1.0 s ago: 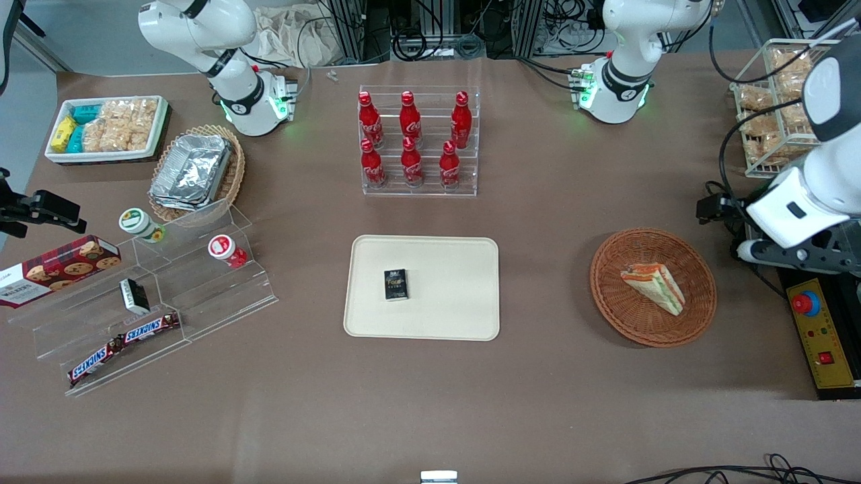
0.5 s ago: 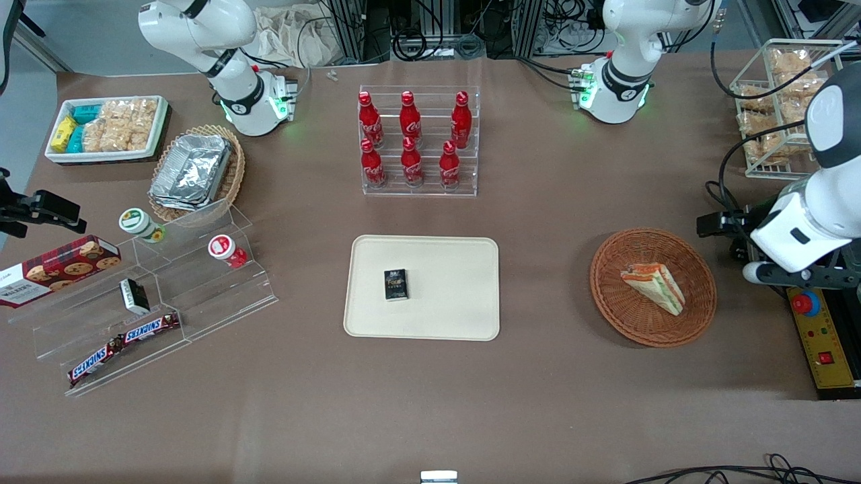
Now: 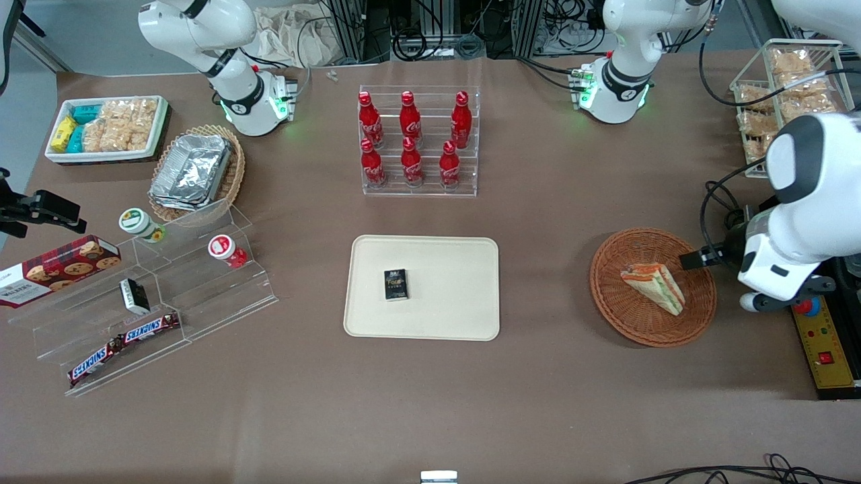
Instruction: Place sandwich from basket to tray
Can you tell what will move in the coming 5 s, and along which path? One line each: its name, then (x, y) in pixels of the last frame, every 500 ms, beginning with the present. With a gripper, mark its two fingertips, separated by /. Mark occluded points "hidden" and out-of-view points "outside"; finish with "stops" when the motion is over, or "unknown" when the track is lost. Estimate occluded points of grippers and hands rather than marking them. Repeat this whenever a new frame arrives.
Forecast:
wrapped triangular sandwich: (655, 286) (655, 286) (655, 286) (655, 286) (655, 286) (673, 289) (689, 290) hidden hidden hidden (479, 286)
gripper: (686, 268)/(729, 255) (664, 286)/(692, 261) (653, 289)/(676, 263) (649, 292)/(672, 266) (651, 293)/(664, 274) (662, 293)/(668, 285) (679, 287)/(685, 282) (535, 273)/(543, 272) (479, 273)/(486, 273) (471, 274)/(488, 274) (477, 289)/(515, 287)

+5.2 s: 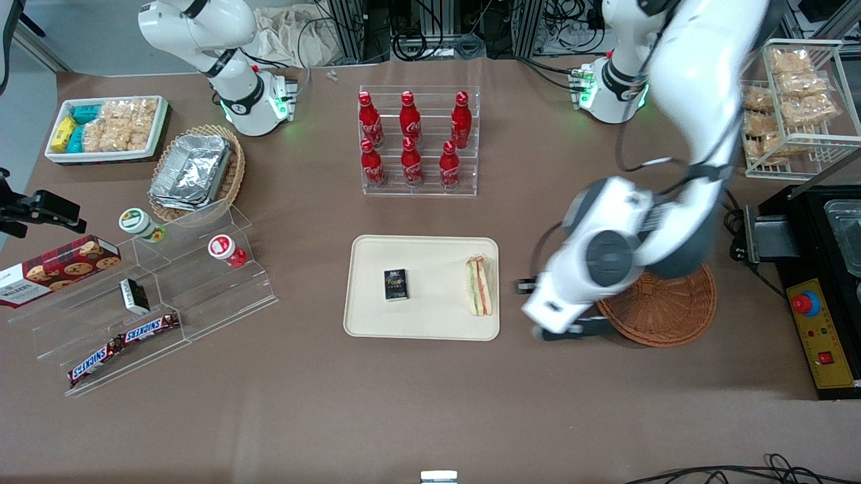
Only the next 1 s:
gripper: (530, 296)/(572, 290) (628, 266)/(674, 264) (674, 235)/(723, 237)

